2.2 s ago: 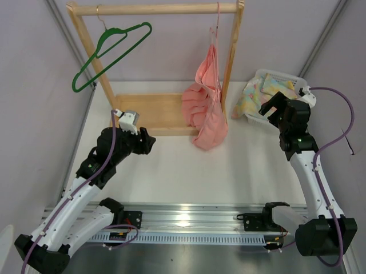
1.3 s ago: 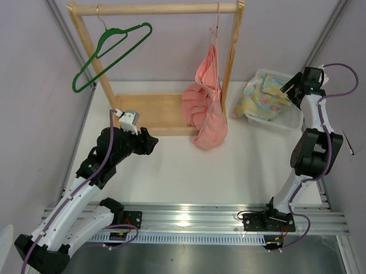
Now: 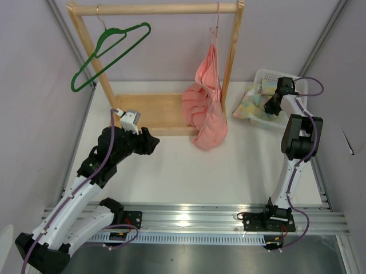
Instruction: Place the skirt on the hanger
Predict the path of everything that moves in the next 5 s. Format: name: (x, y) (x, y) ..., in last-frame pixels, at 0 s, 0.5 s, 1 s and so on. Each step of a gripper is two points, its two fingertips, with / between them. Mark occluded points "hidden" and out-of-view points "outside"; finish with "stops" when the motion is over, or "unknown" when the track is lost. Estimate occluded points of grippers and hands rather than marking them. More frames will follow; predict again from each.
floral skirt: (260, 103) (263, 101) (268, 96) (260, 113) (237, 144) (219, 163) (218, 162) (215, 162) (215, 161) (205, 164) (190, 168)
robot's left gripper: (147, 136)/(158, 139) (147, 136)/(158, 139) (147, 136)/(158, 139) (147, 136)/(158, 139) (153, 137)/(163, 140) (165, 156)/(176, 157) (178, 170)/(189, 172) (184, 177)/(194, 180) (194, 175)/(194, 175) (171, 153)/(171, 153) (164, 146)/(164, 146)
robot's right gripper: (267, 112)/(267, 112) (274, 86)/(274, 86) (280, 66)/(280, 66) (276, 75)/(276, 75) (225, 118)/(225, 118) (196, 136)/(204, 136) (219, 138)/(237, 140) (230, 164)/(248, 166) (230, 175)/(247, 180) (230, 147)/(231, 147) (200, 164)/(213, 163)

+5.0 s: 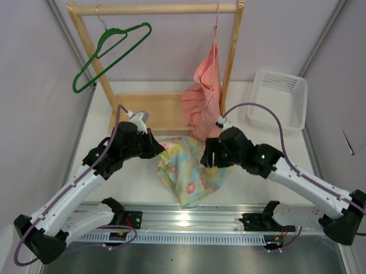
floral skirt: (190, 168) (189, 168) (191, 168) (190, 165) (180, 148) (162, 110) (143, 95) (141, 96) (148, 102) (158, 113) (166, 136)
pink skirt: (205, 100) (205, 101) (205, 101) (205, 101) (205, 101) (207, 101) (204, 102) (204, 103) (205, 104) (208, 101) (213, 95)
pink wire hanger: (214, 53) (214, 53) (214, 53) (214, 53) (213, 52) (211, 49) (209, 47) (213, 49) (218, 51) (220, 50) (222, 51)
robot's left gripper: (163, 148)/(163, 148) (167, 148)/(167, 148) (169, 148)/(169, 148) (169, 150)/(169, 150) (162, 137)/(162, 137) (127, 84)/(127, 84) (111, 59)/(111, 59) (108, 63)/(108, 63) (126, 70)/(126, 70) (134, 122)/(134, 122) (126, 149)/(136, 142)
robot's right gripper: (202, 160)/(215, 159) (186, 205)/(202, 201) (170, 210)/(188, 205) (174, 201)/(186, 199) (210, 152)/(210, 152) (191, 103)/(191, 103) (164, 89)/(164, 89) (145, 103)/(145, 103) (185, 79)/(185, 79) (193, 129)/(194, 129) (195, 148)/(210, 145)

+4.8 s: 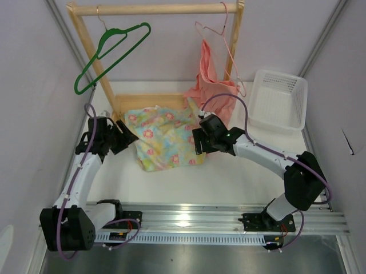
floral skirt: (166, 136) (166, 136) (166, 136) (166, 136) (166, 134) (161, 132) (161, 133) (162, 129) (163, 134) (168, 149) (167, 149)
pink skirt: (213, 95) (212, 94) (211, 93) (212, 93) (212, 94) (211, 103) (209, 104) (209, 104) (207, 101) (206, 96) (206, 96)
pink wire hanger: (222, 51) (222, 52) (221, 52) (221, 52) (221, 53) (213, 50) (208, 51) stops
robot's left gripper: (128, 146)/(137, 138) (129, 164)/(137, 158) (132, 168)/(140, 161) (133, 164)/(140, 158) (134, 161)/(140, 156) (144, 162)/(149, 158) (150, 162)/(151, 160) (140, 142)/(140, 142) (112, 151)/(112, 151) (122, 168)/(129, 161) (131, 181)/(137, 174)
robot's right gripper: (196, 150)/(210, 147) (195, 152)/(210, 148) (195, 156)/(208, 153) (198, 156)/(209, 155) (200, 151)/(200, 151) (194, 123)/(194, 123) (191, 120)/(191, 120) (192, 121)/(192, 121) (203, 137)/(203, 137) (210, 169)/(210, 169) (209, 167)/(209, 167)

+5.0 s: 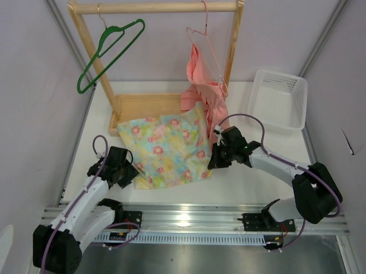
floral skirt: (166, 149) (166, 148) (164, 132) (151, 132) (154, 128) (162, 130) (170, 120) (174, 110) (171, 139) (168, 149) (168, 151)
green hanger: (110, 49) (111, 50) (111, 50) (109, 48) (111, 49) (112, 49) (112, 49) (112, 47) (105, 44) (103, 50) (119, 40)
pink skirt: (206, 96) (206, 96) (206, 100) (208, 100) (204, 99) (196, 92) (193, 90) (196, 96) (195, 90) (196, 94) (196, 94)
pink wire hanger: (207, 52) (207, 52) (207, 52) (203, 49) (194, 48) (186, 49) stops
robot's left gripper: (130, 181)/(137, 175) (137, 178)/(138, 177) (119, 134)/(119, 134) (111, 105)/(111, 105) (108, 95)/(108, 95) (106, 101)/(106, 101) (126, 63)/(126, 63) (131, 91)/(131, 91) (134, 147)/(134, 147) (130, 157)/(130, 157) (124, 160)/(133, 152)
robot's right gripper: (209, 167)/(209, 167) (209, 164)/(209, 164) (203, 137)/(203, 137) (203, 115)/(203, 115) (197, 112)/(197, 112) (201, 126)/(201, 126) (197, 78)/(197, 79) (201, 95)/(201, 95) (209, 157)/(209, 157) (208, 176)/(208, 176) (199, 183)/(208, 184)

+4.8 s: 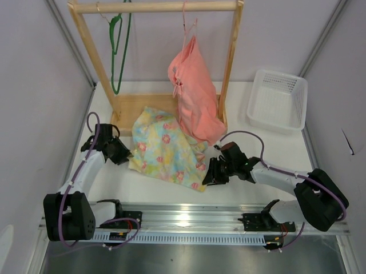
green hanger: (119, 40) (118, 40) (113, 44) (111, 46) (112, 49) (114, 47) (114, 46) (111, 48) (110, 49) (107, 49) (105, 42)
robot's left gripper: (128, 159)/(132, 156) (117, 148)/(128, 139) (104, 118)/(116, 109) (67, 67)/(86, 60) (86, 42)/(105, 38) (99, 36)/(115, 36) (102, 36)/(115, 36) (102, 35)/(114, 36) (103, 33)/(109, 33) (101, 32)/(101, 32) (99, 25)/(99, 25)
robot's right gripper: (203, 183)/(207, 184) (198, 172)/(210, 173) (205, 149)/(218, 151) (205, 148)/(217, 150) (203, 147)/(214, 148) (202, 147)/(214, 148) (201, 146)/(213, 148) stops

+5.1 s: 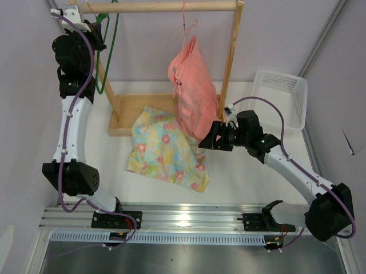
green hanger: (105, 39) (112, 61) (118, 104) (139, 146) (161, 166) (166, 169) (167, 172) stops
robot's left gripper: (99, 23)/(99, 23) (107, 41)/(107, 41) (110, 82)/(110, 82) (135, 127)/(135, 127) (163, 151)/(163, 151) (168, 152)/(168, 152) (170, 155)/(170, 155) (170, 157)/(170, 157) (171, 159)/(171, 159) (172, 156)/(172, 156) (172, 156)/(172, 156)
robot's right gripper: (199, 145)/(211, 146) (199, 144)/(210, 145) (199, 139)/(210, 138) (194, 141)/(205, 136) (186, 152)/(193, 141) (175, 164)/(179, 154) (172, 159)/(174, 155) (171, 160)/(172, 157) stops

